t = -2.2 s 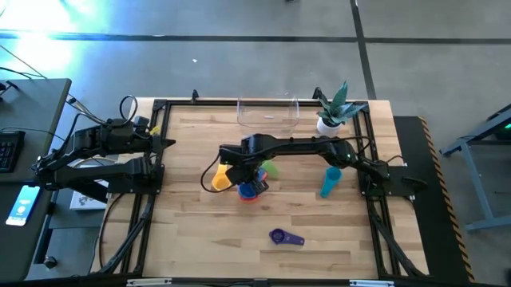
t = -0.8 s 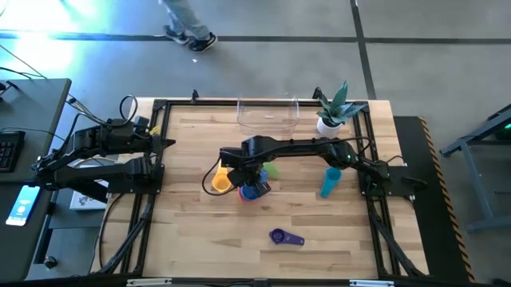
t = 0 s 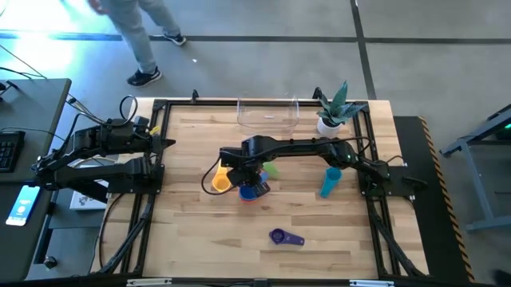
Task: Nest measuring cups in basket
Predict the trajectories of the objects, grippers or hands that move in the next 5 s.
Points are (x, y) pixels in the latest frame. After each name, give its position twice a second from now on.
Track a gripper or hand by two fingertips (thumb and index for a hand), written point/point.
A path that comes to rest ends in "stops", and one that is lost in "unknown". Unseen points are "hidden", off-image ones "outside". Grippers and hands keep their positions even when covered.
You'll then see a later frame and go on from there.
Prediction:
yellow measuring cup: (221, 178) (221, 178) (221, 178) (221, 178) (221, 178) (221, 178) (221, 178) (223, 178) (222, 178) (217, 183) (212, 189)
hand on the left: (104, 11)/(99, 14) (50, 10)/(48, 15) outside outside outside outside outside outside outside outside outside
robot's right gripper: (248, 186)/(245, 181) (235, 184)/(234, 179) (215, 168)/(217, 164) (217, 171)/(220, 168) (218, 181)/(221, 177) (225, 179)/(229, 176) (228, 178)/(232, 176) (230, 180)/(232, 179) (231, 181)/(231, 181) (222, 185)/(222, 185) (221, 195)/(221, 195)

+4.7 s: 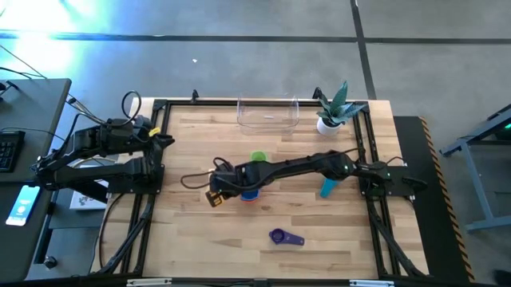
yellow measuring cup: (215, 187) (210, 191) (215, 192) (232, 186) (243, 182) hidden hidden hidden hidden hidden hidden
robot's right gripper: (222, 190)/(222, 190) (218, 196)/(218, 196) (220, 199)/(220, 199) (248, 199)/(248, 199) (253, 188)/(253, 188) (256, 192)/(256, 192) (257, 190)/(257, 190) (257, 189)/(258, 189) (255, 189)/(258, 190) (261, 191)/(265, 192) (261, 194)/(264, 194)

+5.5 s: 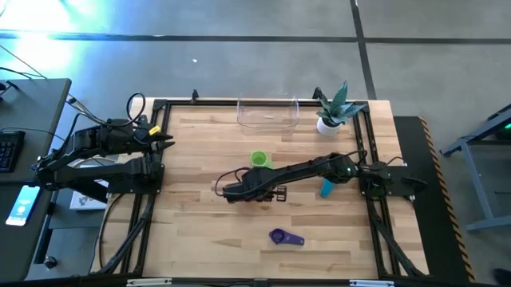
robot's left gripper: (173, 138)/(175, 142) (173, 138)/(175, 142) (173, 138)/(175, 142) (175, 145)/(176, 149) (183, 149)/(184, 153) (200, 162)/(201, 166) (218, 191)/(219, 195) (227, 203)/(227, 207) (236, 202)/(235, 206) (234, 199)/(234, 204) (215, 171)/(216, 176)
robot's right gripper: (260, 195)/(263, 195) (254, 194)/(258, 194) (249, 195)/(252, 195) (251, 187)/(254, 187) (256, 160)/(259, 158) (261, 150)/(263, 148) (259, 162)/(260, 159) (258, 172)/(259, 169) (259, 179)/(260, 177) (261, 169)/(263, 166) (274, 167)/(275, 164)

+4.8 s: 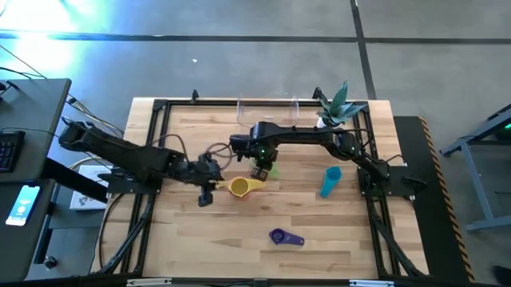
green measuring cup: (263, 163) (263, 163) (263, 163) (263, 163) (263, 163) (263, 163) (262, 161) (255, 162) (245, 167) (243, 183) (245, 184)
robot's left gripper: (225, 182)/(225, 187) (200, 164)/(200, 168) (189, 152)/(190, 157) (188, 146)/(190, 150) (187, 141)/(189, 145) stops
robot's right gripper: (268, 167)/(269, 164) (277, 164)/(279, 162) (271, 158)/(274, 157) (262, 152)/(267, 150) (263, 155)/(268, 153) (263, 157)/(266, 155) (265, 156)/(265, 156) (253, 151)/(253, 151) (242, 160)/(242, 160) (238, 177)/(238, 177) (241, 177)/(241, 177)

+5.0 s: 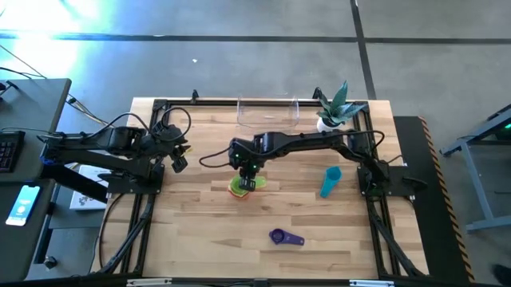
teal measuring cup: (331, 180) (331, 180) (331, 180) (331, 180) (331, 180) (331, 180) (331, 180) (331, 180) (332, 181) (327, 179) (312, 172)
robot's right gripper: (241, 177)/(241, 177) (241, 178)/(241, 178) (239, 178)/(239, 176) (243, 178)/(244, 176) (268, 182)/(270, 179) (299, 179)/(301, 177) (325, 176)/(328, 175) (326, 175)/(331, 175) (325, 175)/(331, 175) (326, 177)/(327, 177) (309, 168)/(309, 168)

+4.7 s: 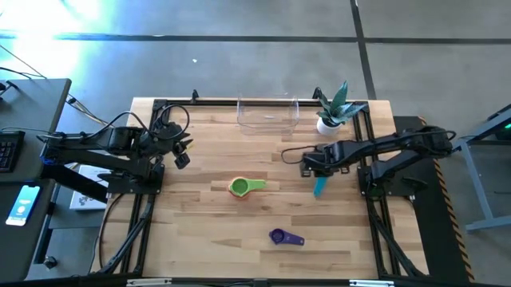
teal measuring cup: (323, 178) (303, 167) (277, 168) (257, 167) (248, 167) (244, 172) (244, 181) hidden hidden hidden hidden
hand on the left: outside outside outside outside outside outside outside outside outside (408, 64)/(402, 67) (420, 103)/(414, 104)
hand on the right: outside outside outside outside outside outside outside outside outside (479, 18)/(474, 23) (493, 2)/(486, 6)
robot's left gripper: (190, 134)/(192, 138) (192, 142)/(194, 146) (193, 150)/(195, 154) (190, 155)/(192, 159) stops
robot's right gripper: (318, 173)/(318, 173) (298, 161)/(298, 161) (272, 160)/(272, 160) (249, 162)/(249, 162) (244, 168)/(244, 168) (244, 177)/(244, 177) (244, 187)/(244, 187) (246, 189)/(246, 189) (246, 190)/(245, 189) (246, 190)/(244, 188) (249, 186)/(249, 183)

